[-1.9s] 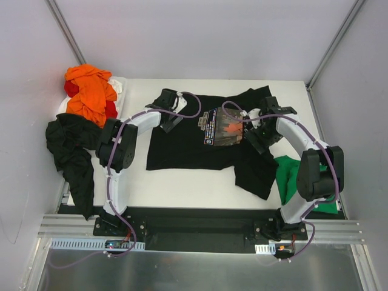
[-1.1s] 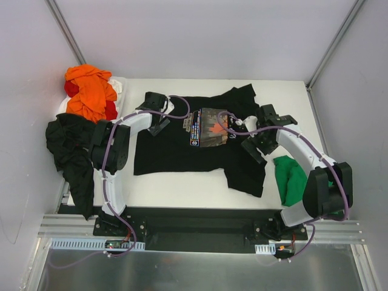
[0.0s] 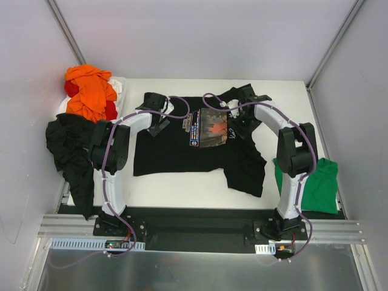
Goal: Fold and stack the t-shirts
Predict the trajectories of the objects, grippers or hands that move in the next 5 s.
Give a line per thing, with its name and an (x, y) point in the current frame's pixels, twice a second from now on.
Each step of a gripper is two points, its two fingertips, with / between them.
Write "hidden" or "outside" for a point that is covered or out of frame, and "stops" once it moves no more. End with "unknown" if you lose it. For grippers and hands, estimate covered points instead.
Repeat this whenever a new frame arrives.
robot's left gripper: (136, 117)/(149, 131) (136, 117)/(149, 131) (136, 117)/(149, 132) (136, 118)/(149, 132) (136, 118)/(149, 132) (136, 118)/(149, 132) (135, 119)/(148, 133) (135, 124)/(148, 139) (138, 122)/(153, 137) (141, 136)/(154, 153) (139, 145)/(151, 161)
robot's right gripper: (241, 140)/(249, 133) (242, 141)/(245, 137) (245, 140)/(245, 140) (252, 138)/(252, 138) (261, 141)/(261, 141) (266, 144)/(267, 144) (265, 142)/(274, 136) (256, 165)/(265, 155) (256, 183)/(263, 172) (252, 190)/(258, 178) (253, 196)/(257, 186)

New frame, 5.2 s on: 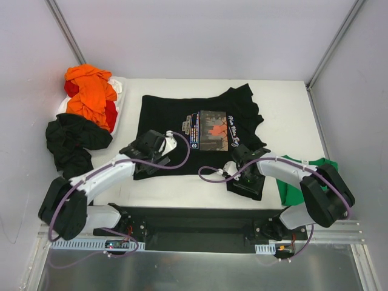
black t-shirt with graphic print: (203, 139) (203, 139) (203, 139) (203, 139) (203, 140) (203, 140) (204, 141) (205, 145) (206, 148) (205, 145) (205, 139)
robot's left gripper: (137, 146)/(149, 164) (139, 159)/(150, 178) (138, 170)/(146, 189) (137, 168)/(145, 182) (140, 174)/(144, 180) (140, 175)/(141, 176) (142, 163)/(142, 164) (143, 171)/(143, 171) (141, 174)/(141, 174) (142, 164)/(143, 164) (141, 155)/(141, 156)
robot's right gripper: (254, 194)/(256, 190) (254, 195)/(257, 187) (254, 194)/(257, 187) (253, 193)/(256, 186) (255, 190)/(255, 188) (257, 189)/(257, 189) (257, 187)/(257, 187) (261, 191)/(261, 191) (263, 192)/(263, 192) (261, 173)/(261, 172) (262, 153)/(262, 153)

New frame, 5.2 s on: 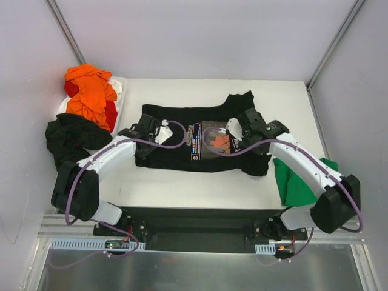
robot's left gripper: (141, 151)/(142, 151) (143, 145)/(143, 145) (141, 140)/(141, 141) (140, 139)/(142, 142) (137, 134)/(145, 145) (132, 124)/(146, 140) stops
robot's right gripper: (260, 146)/(260, 146) (258, 134)/(258, 134) (258, 128)/(258, 128) (256, 129)/(257, 127) (253, 131)/(259, 122) (243, 145)/(248, 135) (241, 150)/(246, 139) (240, 151)/(244, 141) (237, 152)/(241, 143) (241, 151)/(243, 146) (241, 141)/(241, 141)

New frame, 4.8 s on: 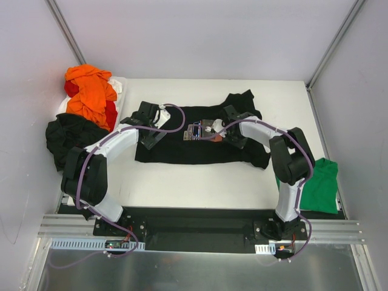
robot's right gripper: (242, 145)/(242, 145) (240, 131)/(240, 131) (240, 136)/(241, 133) (240, 141)/(244, 133) (241, 136)/(241, 136) (241, 130)/(241, 130) (240, 123)/(240, 123) (240, 115)/(240, 115) (233, 115)/(233, 114) (230, 120)/(230, 117) (232, 123)/(233, 112)

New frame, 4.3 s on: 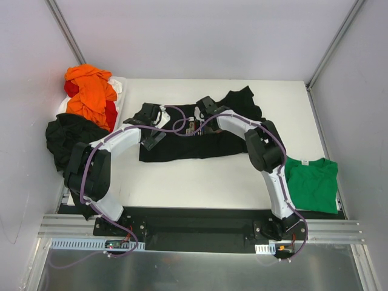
robot's left gripper: (132, 128)/(146, 143) (132, 128)/(146, 143) (131, 130)/(145, 146) (131, 131)/(145, 146) (131, 131)/(145, 146) (131, 131)/(145, 146) (131, 132)/(145, 147) (131, 131)/(144, 146) (135, 118)/(151, 133) (144, 130)/(159, 143) (145, 134)/(159, 147)
robot's right gripper: (230, 118)/(230, 117) (231, 123)/(232, 112) (237, 121)/(240, 108) (248, 126)/(251, 114) (251, 132)/(255, 121) (253, 121)/(257, 110) (254, 117)/(258, 106) (260, 112)/(265, 101) (254, 114)/(264, 105) (242, 147)/(253, 139) (240, 152)/(250, 145)

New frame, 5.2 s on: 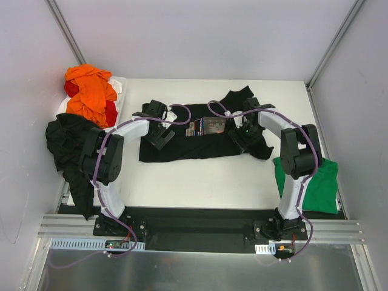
black t-shirt with graphic print: (206, 129) (206, 129) (206, 131) (205, 137) (205, 145) (204, 152) (204, 156) stops
robot's left gripper: (145, 134)/(159, 147) (144, 135)/(159, 147) (143, 138)/(158, 150) (141, 141)/(156, 154) (140, 147)/(155, 160) (138, 156)/(153, 171) (140, 138)/(155, 154) (144, 122)/(158, 137) (142, 122)/(157, 136) (141, 124)/(155, 138) (140, 125)/(154, 139)
robot's right gripper: (240, 153)/(250, 146) (241, 154)/(251, 146) (242, 158)/(254, 148) (244, 175)/(255, 162) (246, 190)/(254, 174) (247, 199)/(253, 182) (243, 160)/(254, 141) (241, 116)/(255, 102) (239, 112)/(254, 104) (239, 110)/(252, 105) (239, 108)/(247, 105)

